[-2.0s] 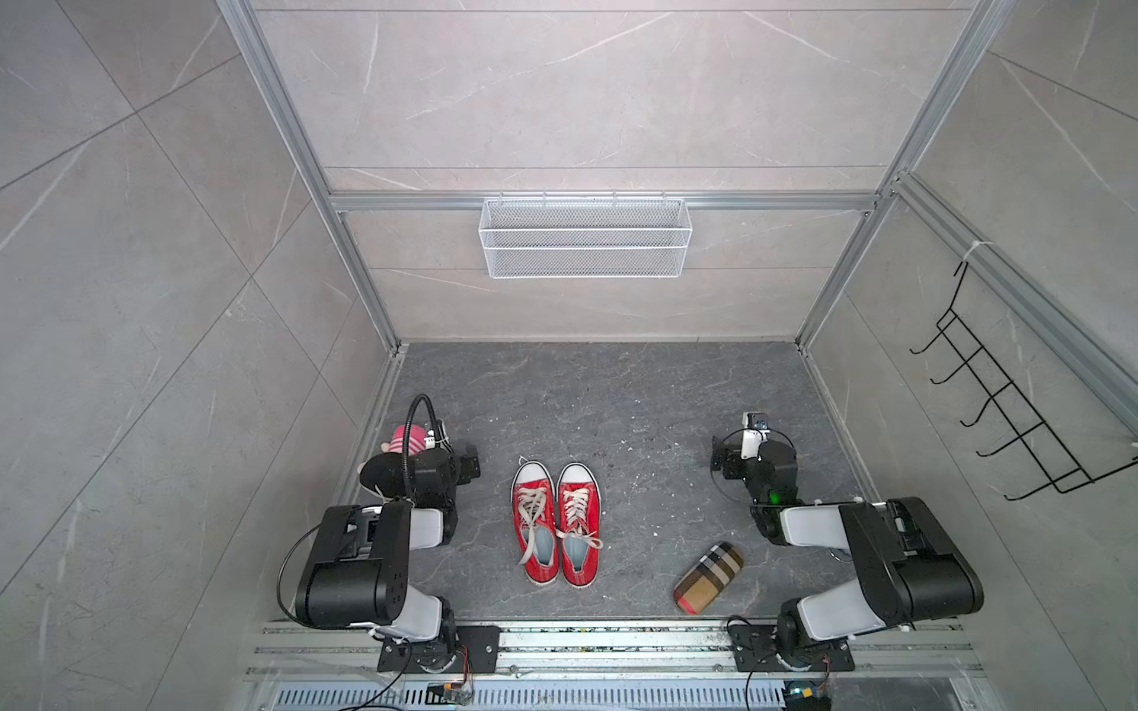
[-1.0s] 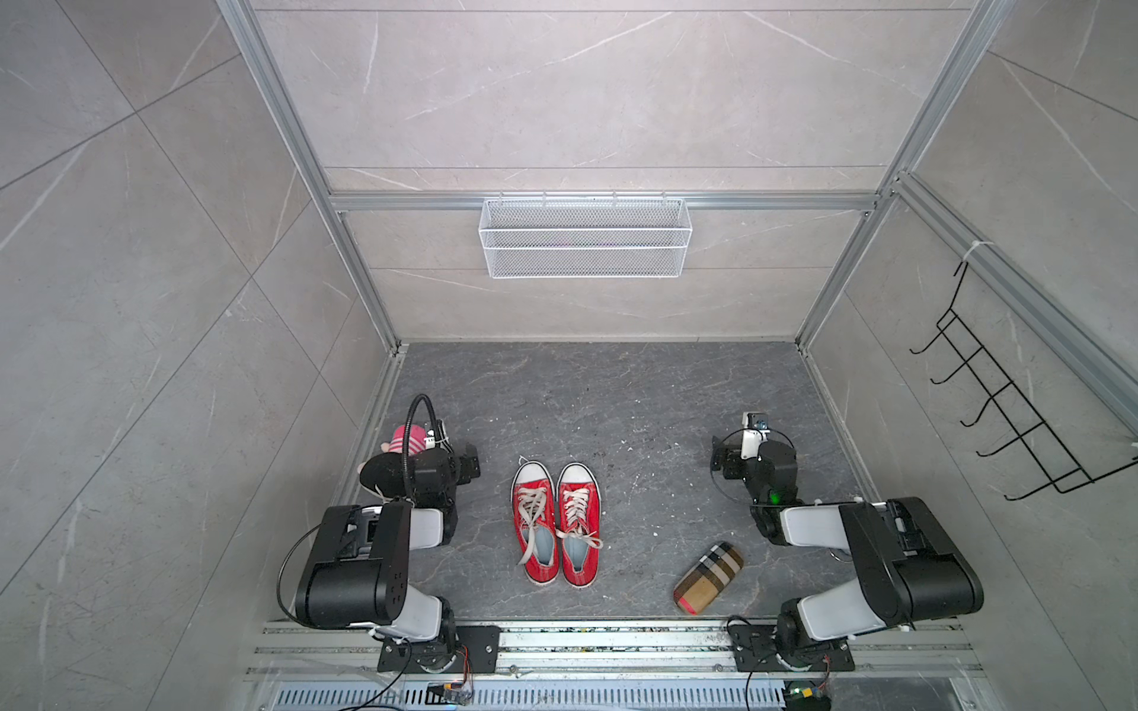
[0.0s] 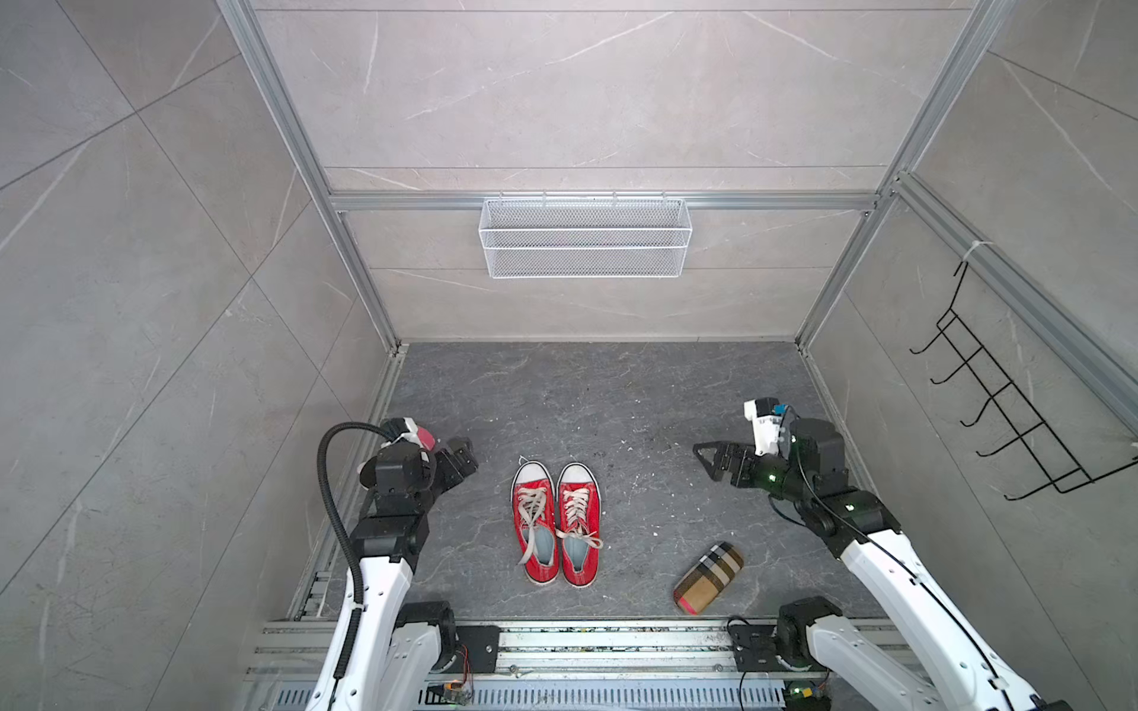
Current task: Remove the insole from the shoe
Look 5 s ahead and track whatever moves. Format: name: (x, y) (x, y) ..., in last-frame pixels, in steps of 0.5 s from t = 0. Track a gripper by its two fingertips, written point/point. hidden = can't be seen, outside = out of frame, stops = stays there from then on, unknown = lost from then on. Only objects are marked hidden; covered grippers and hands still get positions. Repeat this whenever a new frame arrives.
red canvas sneaker: (578, 524) (578, 524) (578, 524) (578, 521) (594, 494) (621, 453) stops
robot's left gripper: (430, 465)/(469, 442) (435, 493)/(472, 466) (434, 493)/(472, 466) (434, 496)/(472, 469) (432, 492)/(471, 466) (435, 490)/(473, 464) (458, 487)/(488, 468) (542, 491)/(566, 483) (581, 490)/(608, 481) (599, 486)/(622, 476) (609, 489)/(625, 481)
robot's right gripper: (694, 448)/(728, 450) (608, 552)/(649, 530) (572, 559)/(603, 543) (585, 543)/(597, 538) (619, 491)/(620, 490) (639, 460)/(640, 459) (633, 451)/(654, 445) (638, 454)/(660, 447) (652, 465)/(674, 461) stops

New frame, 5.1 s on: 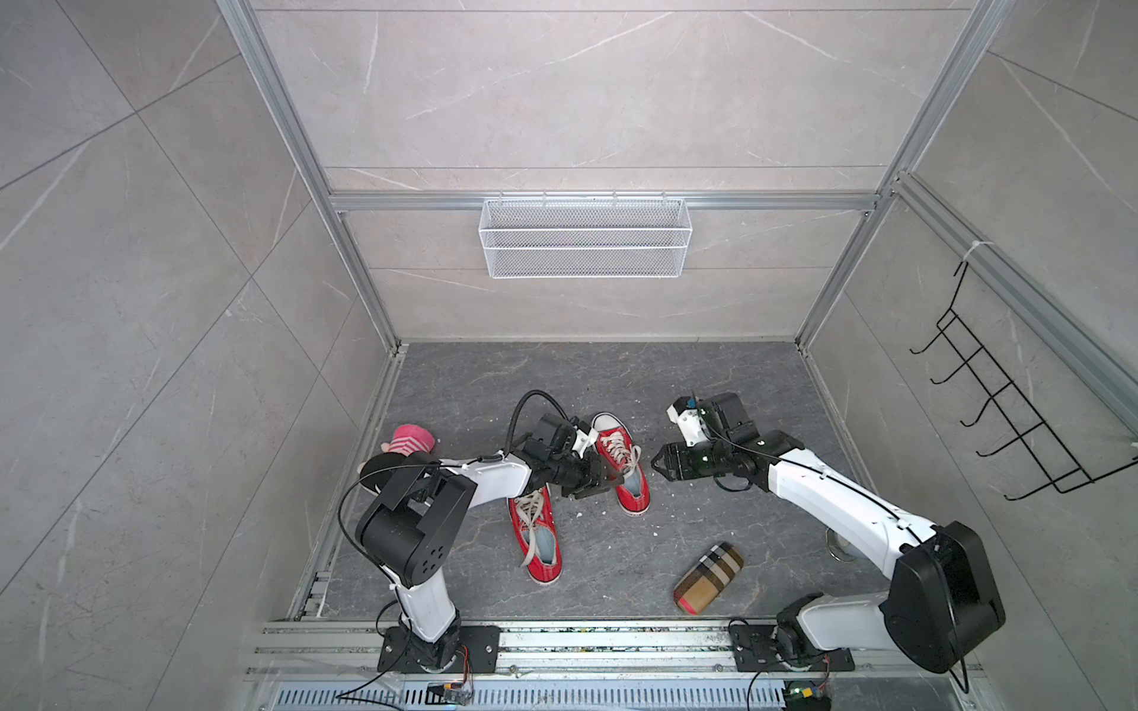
robot's left gripper: (610, 489)/(624, 482) (615, 485)/(616, 485) (621, 458)/(622, 458) (620, 447)/(621, 447) (618, 433)/(619, 433) (608, 395)/(609, 395) (602, 382)/(603, 382) (600, 393)/(601, 393) (598, 395)/(599, 395) (598, 394)/(599, 394) (579, 413)/(598, 414)
robot's right gripper: (652, 465)/(674, 462) (650, 469)/(674, 465) (641, 493)/(663, 493) (636, 489)/(656, 491) (623, 503)/(641, 505) (626, 504)/(644, 506) (629, 503)/(648, 503) (627, 460)/(644, 456) (625, 463)/(636, 461) (629, 454)/(630, 454) (629, 426)/(630, 426)

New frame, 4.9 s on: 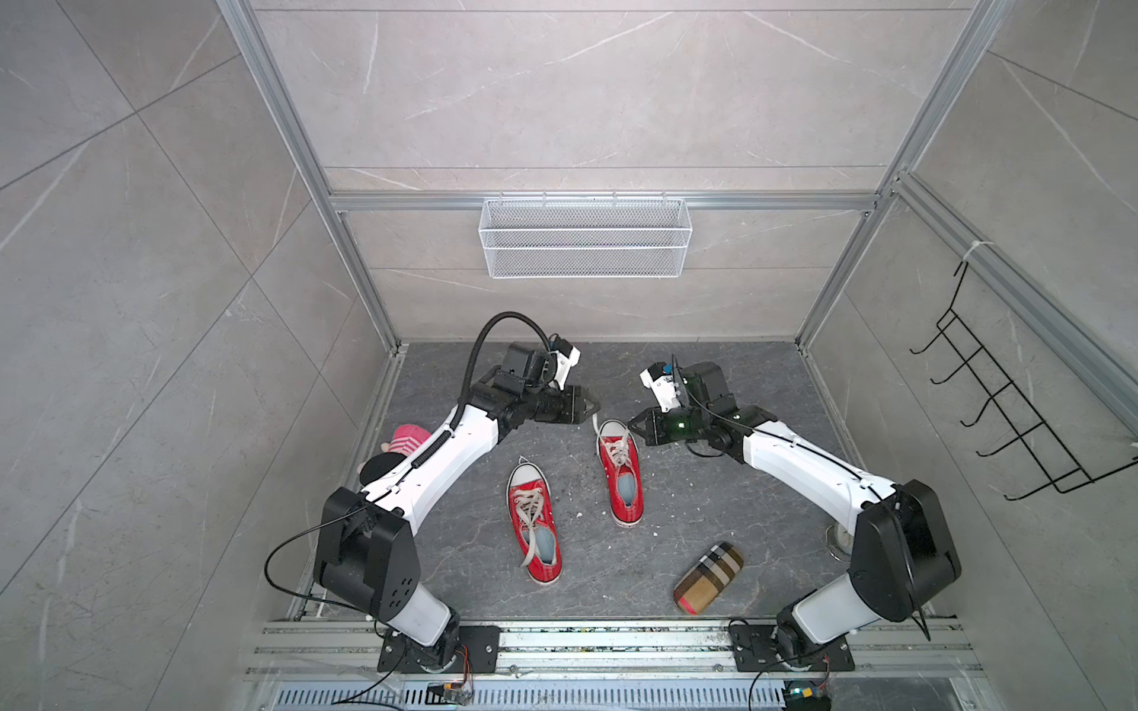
robot's left gripper: (585, 407)/(599, 407) (549, 464)/(577, 466) (587, 486)/(614, 489) (598, 479)/(619, 481) (610, 476)/(611, 476) (611, 477)/(613, 477) (612, 476)/(613, 476) (615, 473)/(616, 473) (610, 464)/(612, 464) (612, 472)/(613, 472) (611, 488)/(613, 488)
robot's right gripper: (629, 426)/(629, 426) (632, 429)/(633, 428) (633, 429)/(634, 429) (635, 431)/(636, 431) (670, 440)/(677, 439) (638, 457)/(657, 447) (618, 473)/(636, 464) (625, 462)/(636, 457) (628, 443)/(637, 440) (635, 437)/(641, 438) (641, 435)/(649, 435)

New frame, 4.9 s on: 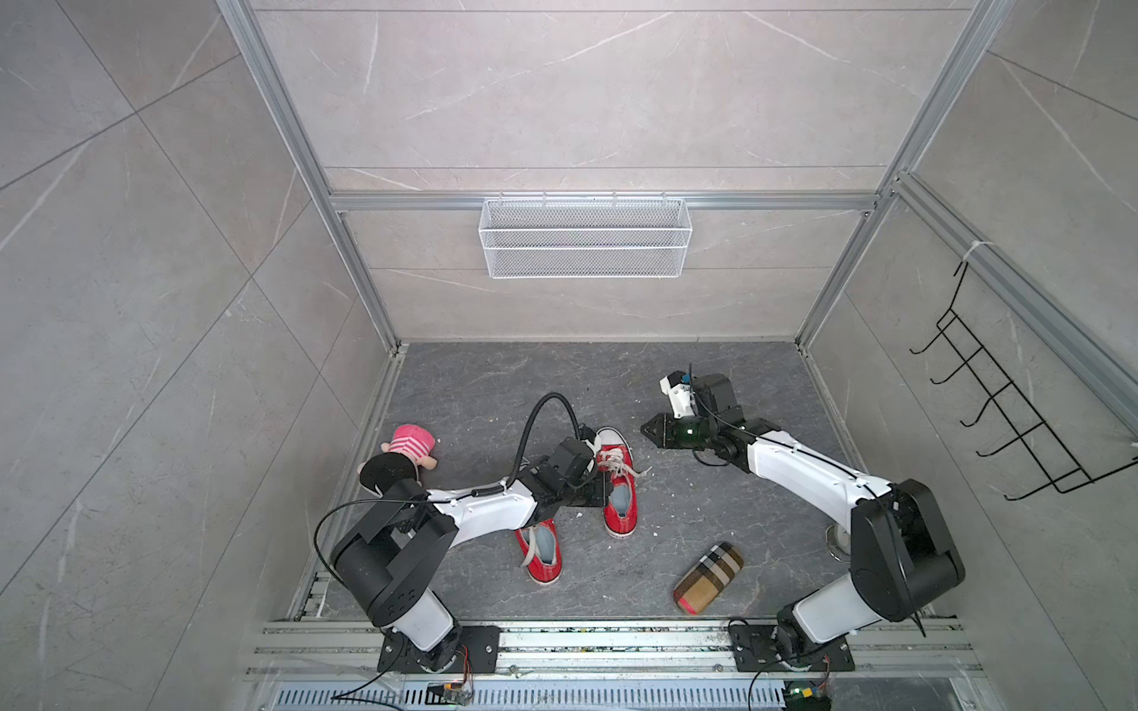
robot's right gripper: (641, 430)/(646, 430) (622, 471)/(631, 470) (621, 467)/(629, 466) (620, 467)/(627, 466) (620, 468)/(626, 467) (625, 464)/(626, 464) (629, 457)/(630, 456) (627, 487)/(638, 486) (618, 494)/(629, 492) stops

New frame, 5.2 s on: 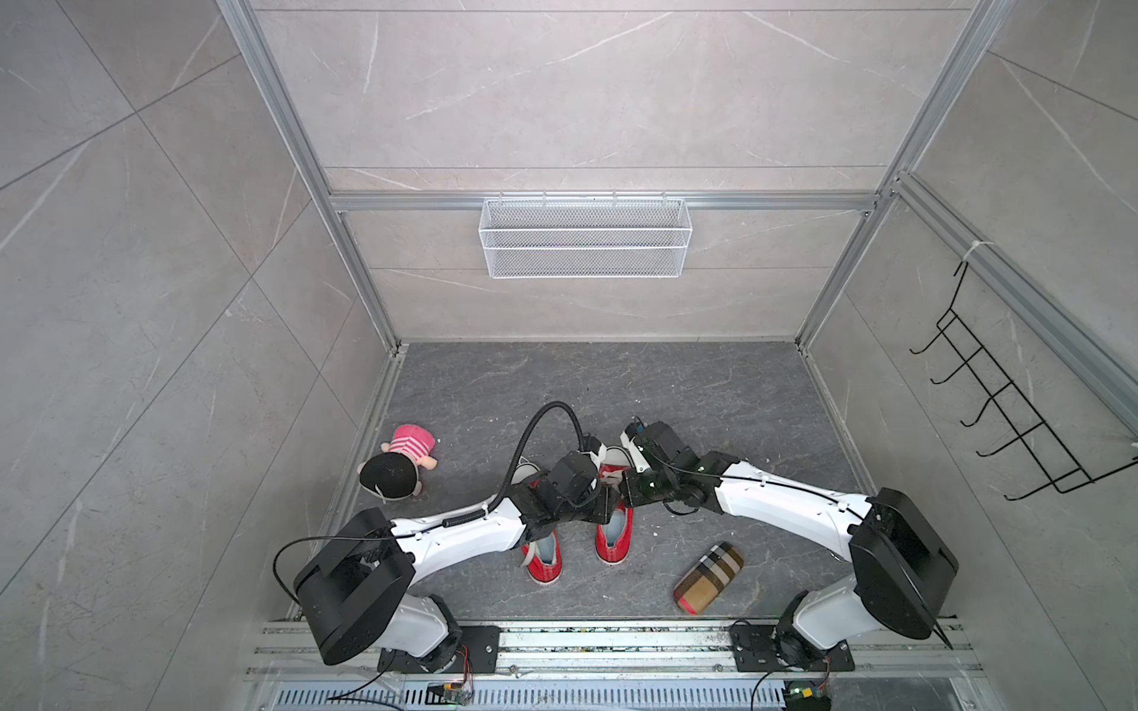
robot's left gripper: (607, 498)/(620, 500) (608, 496)/(620, 498) (612, 491)/(614, 492) (608, 493)/(609, 493) (609, 492)/(610, 493) (611, 495)/(612, 495) (614, 500)/(615, 501) (610, 499)/(612, 499) (590, 482)/(610, 487) (586, 479)/(608, 482) (600, 482)/(601, 482)
robot's right gripper: (620, 489)/(621, 488) (620, 489)/(621, 488) (633, 490)/(634, 490) (635, 486)/(651, 482) (618, 500)/(637, 494) (614, 476)/(633, 472) (598, 410)/(621, 407) (624, 482)/(646, 477) (622, 498)/(643, 494) (616, 502)/(637, 499) (617, 504)/(633, 501)

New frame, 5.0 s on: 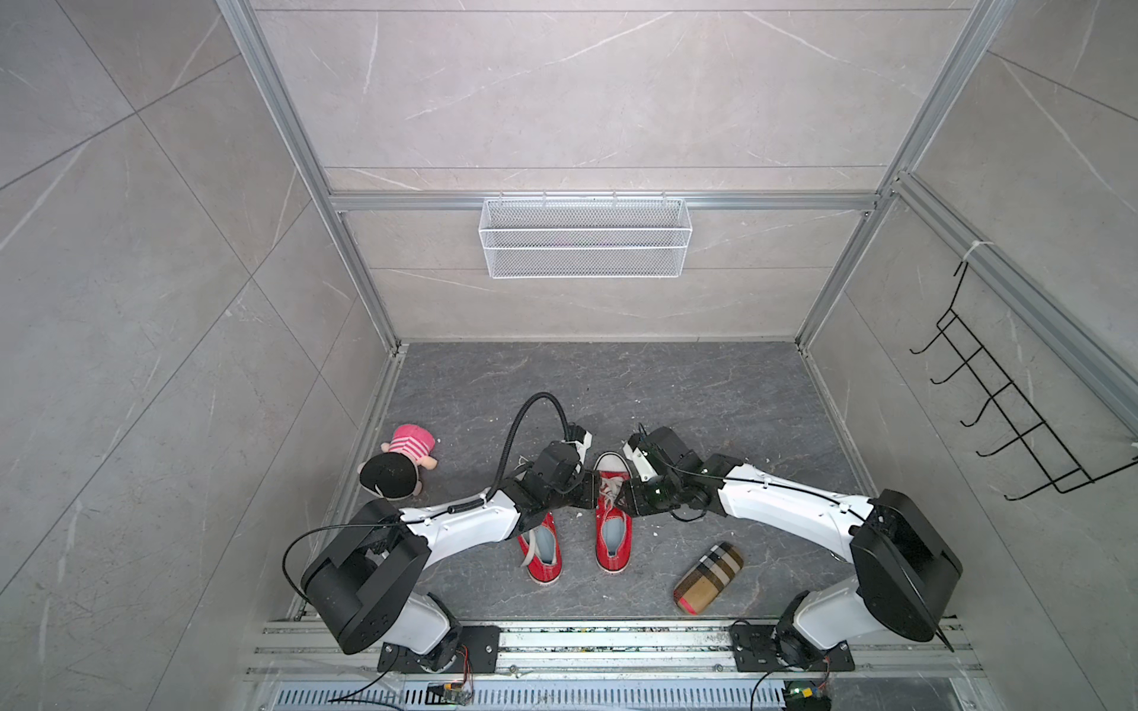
robot's left gripper: (600, 482)/(601, 482) (595, 465)/(596, 465) (573, 473)/(579, 474) (538, 483)/(563, 483) (543, 486)/(575, 487) (541, 475)/(576, 476) (573, 461)/(606, 460) (600, 466)/(622, 461) (611, 462)/(618, 462) (600, 440)/(608, 444) (600, 439)/(607, 443)
robot's right gripper: (616, 504)/(633, 501) (635, 509)/(644, 508) (636, 509)/(653, 506) (602, 535)/(627, 526) (601, 522)/(630, 514) (615, 516)/(622, 514) (636, 517)/(638, 517) (637, 518)/(639, 517) (650, 514)/(654, 513) (658, 516)/(667, 512) (623, 531)/(626, 530)

